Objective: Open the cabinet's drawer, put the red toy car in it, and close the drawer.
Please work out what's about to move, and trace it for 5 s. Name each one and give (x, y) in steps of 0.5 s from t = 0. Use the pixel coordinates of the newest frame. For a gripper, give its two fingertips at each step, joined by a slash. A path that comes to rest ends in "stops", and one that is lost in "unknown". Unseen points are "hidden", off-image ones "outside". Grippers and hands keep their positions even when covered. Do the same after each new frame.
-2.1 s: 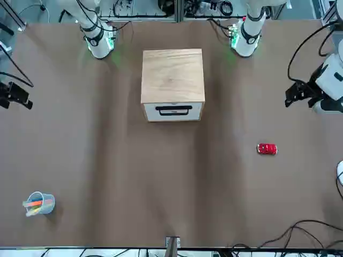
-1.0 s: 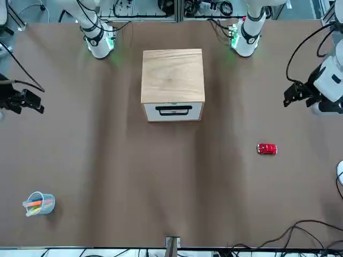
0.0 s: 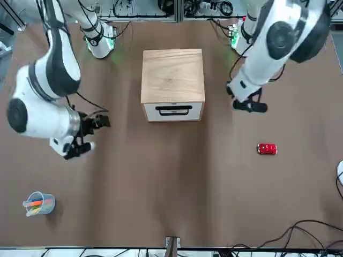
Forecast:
left gripper: (109, 125)/(93, 132) (136, 125)/(124, 137) (147, 119)/(139, 130) (158, 112)/(153, 124) (161, 111)/(157, 122) (164, 110)/(160, 119) (165, 110)/(162, 118) (167, 108)/(165, 112) (167, 108)/(166, 112) (167, 109)/(166, 112) (168, 112)/(167, 115)
right gripper: (229, 94)/(241, 97) (204, 101)/(211, 103) (198, 104)/(204, 105) (191, 107)/(197, 108) stops

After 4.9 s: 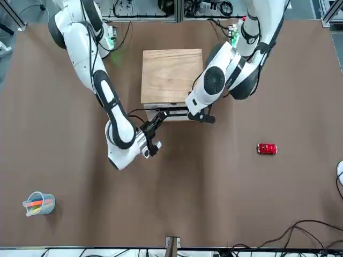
white-fronted wooden drawer with black handle: (173, 91) (173, 95) (173, 101) (173, 107) (174, 112) (174, 114) stops
left gripper: (168, 111)/(167, 114) (168, 116)/(167, 119) (169, 123)/(168, 126) (169, 130)/(169, 134) (169, 137)/(169, 140) (170, 139)/(169, 142) (170, 141)/(170, 145) (171, 140)/(170, 144) (163, 144)/(161, 153) (133, 142)/(123, 154) (94, 139)/(79, 152)
right gripper: (190, 109)/(196, 110) (190, 109)/(196, 110) (190, 109)/(196, 110) (190, 109)/(196, 110) (190, 109)/(196, 110) (190, 109)/(196, 110) (190, 109)/(196, 110) (190, 109)/(196, 110) (211, 110)/(215, 115) (238, 124)/(247, 122) (266, 143)/(275, 131)

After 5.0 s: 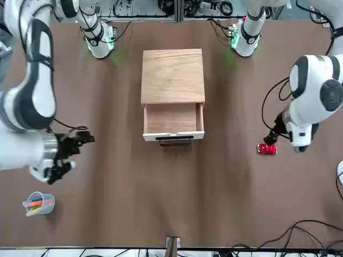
red toy car: (267, 149) (267, 149) (267, 149) (267, 149) (269, 148) (256, 147) (227, 136) (197, 118) (188, 113) (182, 118) (180, 119)
left gripper: (94, 139)/(79, 152) (66, 133)/(45, 142) (44, 125)/(21, 131) (31, 109)/(6, 115) (38, 101)/(14, 104) (36, 96)/(13, 99) (36, 97)/(13, 99) (37, 98)/(13, 101) (49, 102)/(26, 106) (84, 115)/(64, 120) (120, 128)/(104, 133)
right gripper: (266, 143)/(275, 131) (279, 150)/(279, 130) (272, 159)/(272, 135) (269, 157)/(270, 138) (271, 157)/(272, 141) (259, 156)/(260, 139) (229, 145)/(231, 129) (199, 126)/(200, 111) (186, 121)/(189, 107) (182, 126)/(184, 111) (178, 127)/(181, 114)

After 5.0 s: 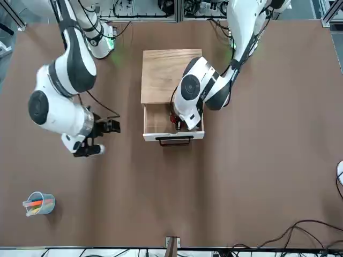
red toy car: (180, 119) (180, 120) (180, 120) (180, 120) (180, 120) (179, 120) (179, 117) (180, 109) hidden hidden hidden
white-fronted wooden drawer with black handle: (174, 116) (174, 116) (174, 116) (174, 116) (174, 116) (174, 116) (173, 113) (173, 103) (173, 94) (173, 90) (173, 90)
left gripper: (120, 128)/(104, 133) (133, 139)/(119, 140) (138, 144)/(129, 144) (148, 141)/(143, 142) (152, 139)/(150, 141) (155, 137)/(153, 139) (156, 133)/(155, 135) (158, 124)/(156, 126) (161, 114)/(159, 117) (162, 110)/(160, 113) (155, 118)/(154, 121)
right gripper: (178, 127)/(181, 114) (177, 129)/(180, 112) (186, 127)/(189, 109) (201, 128)/(207, 113) (235, 119)/(247, 108) (268, 109)/(286, 103) (280, 104)/(302, 103) (286, 109)/(310, 108) (285, 108)/(308, 107) (284, 108)/(308, 109) (287, 107)/(311, 110)

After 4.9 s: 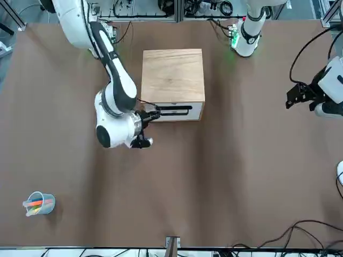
left gripper: (160, 113)/(159, 116) (133, 140)/(132, 142) (84, 138)/(83, 140) (47, 123)/(46, 126) (41, 111)/(29, 113) (35, 98)/(13, 100) stops

